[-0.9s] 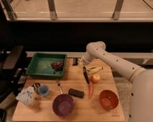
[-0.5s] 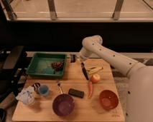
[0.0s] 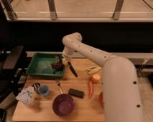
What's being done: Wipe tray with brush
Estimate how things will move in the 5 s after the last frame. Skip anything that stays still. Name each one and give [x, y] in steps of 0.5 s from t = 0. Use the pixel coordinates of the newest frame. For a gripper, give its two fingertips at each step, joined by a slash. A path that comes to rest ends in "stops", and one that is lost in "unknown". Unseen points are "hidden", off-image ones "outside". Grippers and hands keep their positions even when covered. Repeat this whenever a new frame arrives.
black-handled brush: [67, 65] [63, 66] [61, 67] [62, 68] [65, 69] [63, 65] [60, 68] [63, 68] [60, 64] [59, 64] [62, 63]
robot's right gripper: [67, 62]/[67, 62] [62, 63]/[63, 62] [61, 64]/[61, 63] [61, 67]/[61, 66] [65, 66]/[65, 66] [61, 62]/[61, 61] [58, 66]/[58, 66] [64, 66]/[64, 65] [59, 61]/[59, 60] [55, 65]/[55, 64] [64, 66]/[64, 65]

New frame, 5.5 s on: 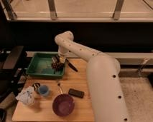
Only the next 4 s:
black-handled brush: [65, 63] [54, 61] [54, 65] [51, 63] [49, 62] [48, 63] [50, 63] [53, 61] [49, 63]
green tray: [47, 66] [47, 66] [47, 66] [47, 66] [47, 66] [48, 66] [50, 66] [53, 67] [54, 67]
bunch of dark grapes: [58, 66] [58, 66] [58, 66] [58, 66] [58, 66] [58, 67] [60, 66] [63, 66] [63, 67]
robot's right gripper: [64, 61]/[64, 60] [53, 59]/[53, 59] [53, 63]/[53, 62] [57, 60]/[58, 60] [49, 59]/[49, 58] [45, 62]/[46, 62] [54, 62]/[54, 61] [53, 59]/[53, 58] [48, 61]/[48, 61]

